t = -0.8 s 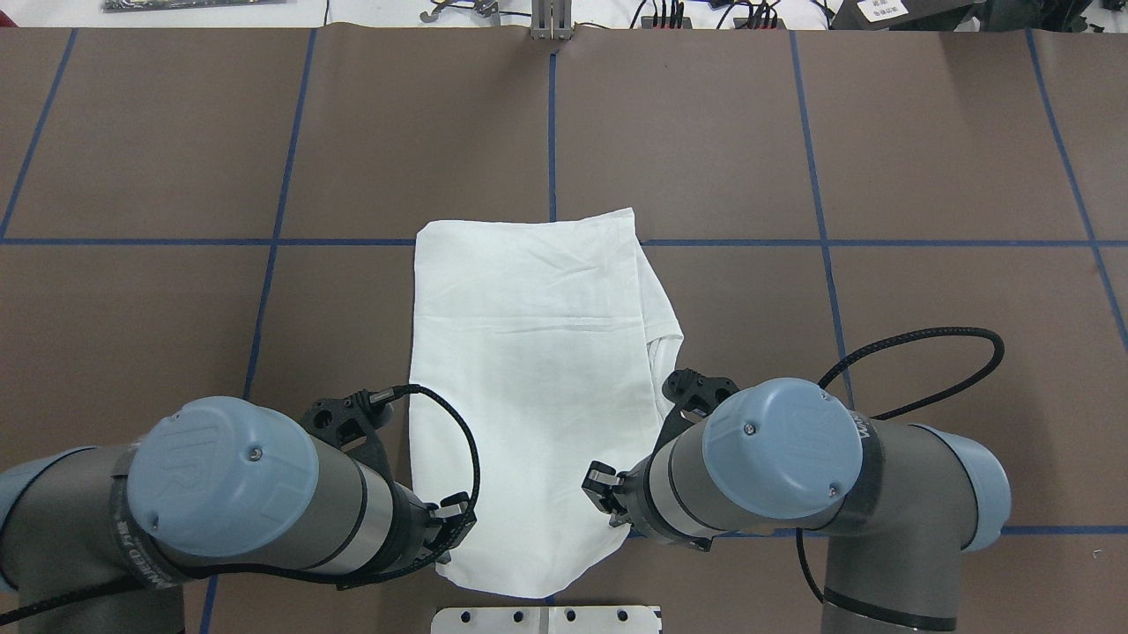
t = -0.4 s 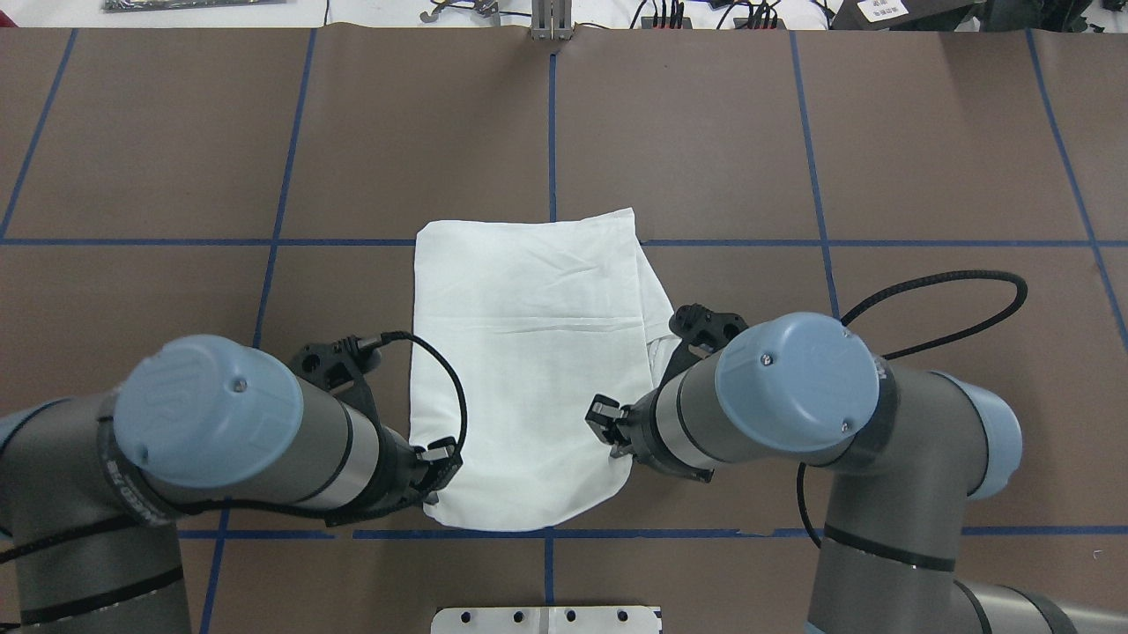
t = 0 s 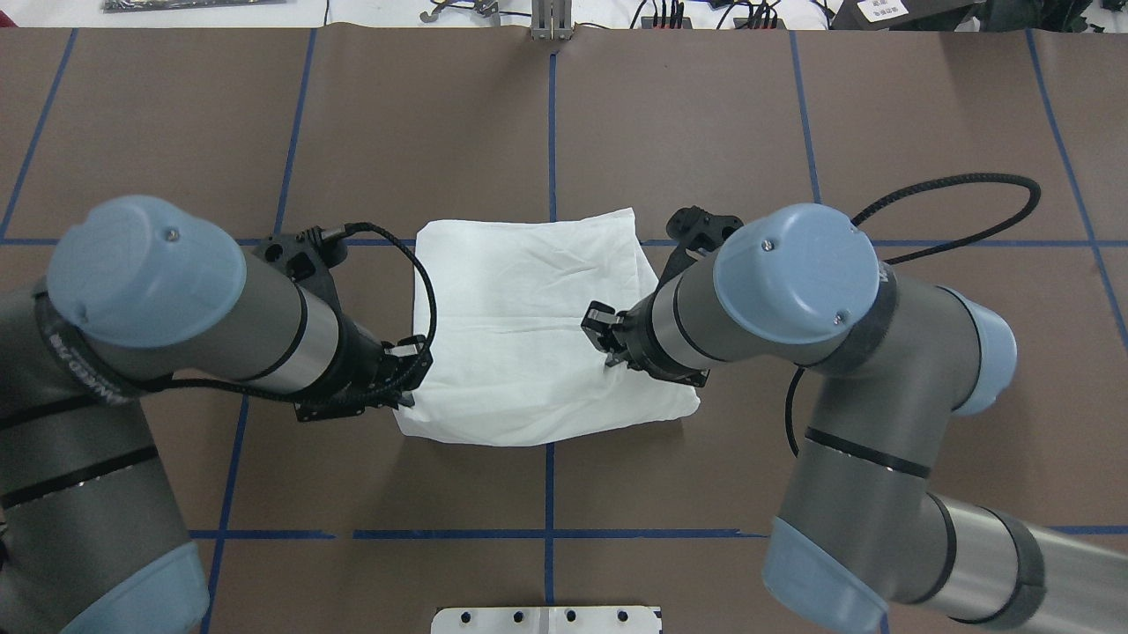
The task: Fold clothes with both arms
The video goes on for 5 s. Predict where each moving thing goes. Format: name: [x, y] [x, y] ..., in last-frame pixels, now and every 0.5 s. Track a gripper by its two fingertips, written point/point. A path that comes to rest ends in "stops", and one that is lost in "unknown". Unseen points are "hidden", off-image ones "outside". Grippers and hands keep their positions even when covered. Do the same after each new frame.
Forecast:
white shirt: [541, 333] [543, 322] [540, 315] [538, 310] [536, 306] stops
robot's left gripper: [407, 403]/[410, 402] [417, 314]/[420, 313] [425, 262]/[428, 261] [431, 237]/[433, 236] [428, 232]/[431, 231] [429, 232]/[431, 231] [420, 229]/[430, 223] [346, 192]/[408, 164] [186, 147]/[259, 139] outside/[1, 152] outside
robot's right gripper: [613, 361]/[618, 364] [607, 288]/[612, 290] [595, 265]/[600, 268] [589, 244]/[594, 247] [600, 226]/[605, 228] [598, 222]/[603, 224] [589, 215]/[616, 229] [580, 191]/[640, 221] [703, 158]/[770, 172] [939, 159]/[1005, 147] [1088, 193]/outside

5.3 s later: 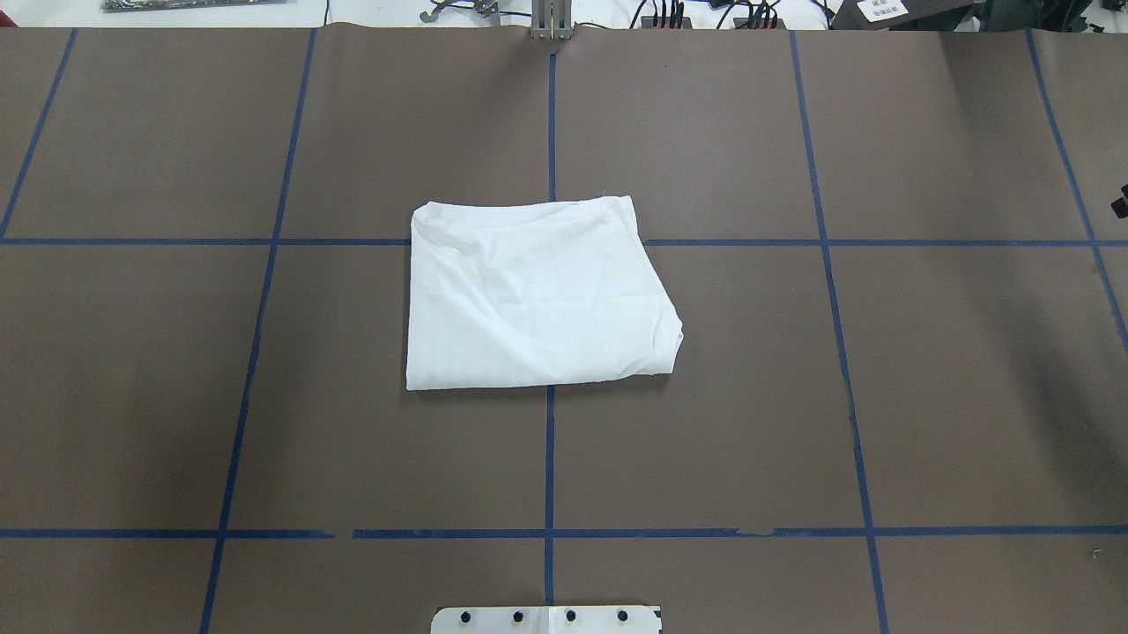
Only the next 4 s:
robot's right gripper: [1123, 211]/outside outside outside outside outside outside outside outside outside

